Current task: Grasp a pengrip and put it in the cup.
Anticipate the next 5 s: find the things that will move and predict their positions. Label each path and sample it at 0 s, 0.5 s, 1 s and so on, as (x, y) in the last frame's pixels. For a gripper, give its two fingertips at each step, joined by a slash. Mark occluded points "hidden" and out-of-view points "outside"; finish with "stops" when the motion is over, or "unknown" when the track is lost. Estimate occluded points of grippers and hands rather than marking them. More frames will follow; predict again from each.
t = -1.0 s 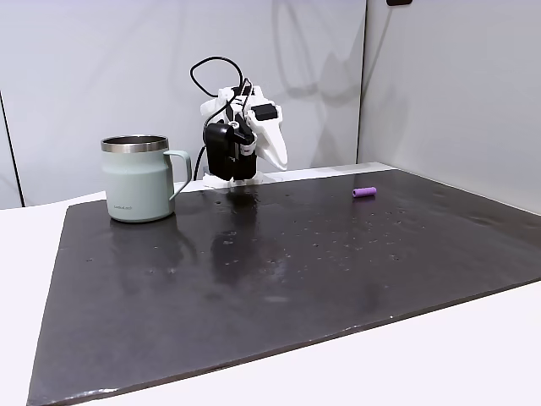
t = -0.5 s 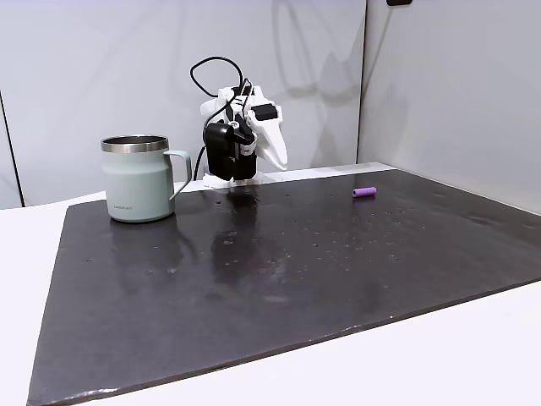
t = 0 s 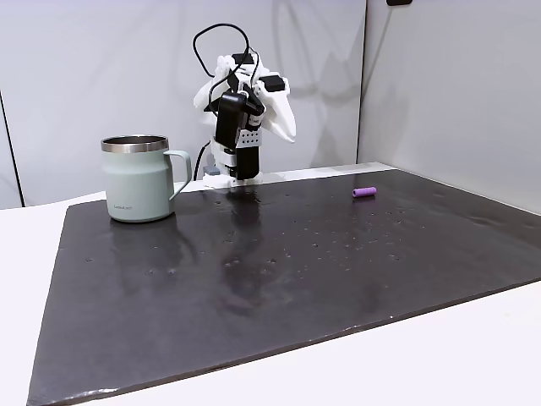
purple pen grip: (364, 192) (364, 192) (364, 192) (364, 192) (364, 192) (364, 192) (360, 190) (368, 166) (364, 120) (308, 118) hidden
white robot gripper: (293, 140)/(289, 140) (331, 116)/(326, 116) (371, 115)/(355, 120) (387, 144)/(364, 146) (385, 182)/(363, 175) (371, 200)/(353, 189) (360, 195)/(354, 189) (367, 169)/(362, 164) (363, 123)/(357, 120) (292, 120)/(289, 114) (238, 114)/(219, 104)

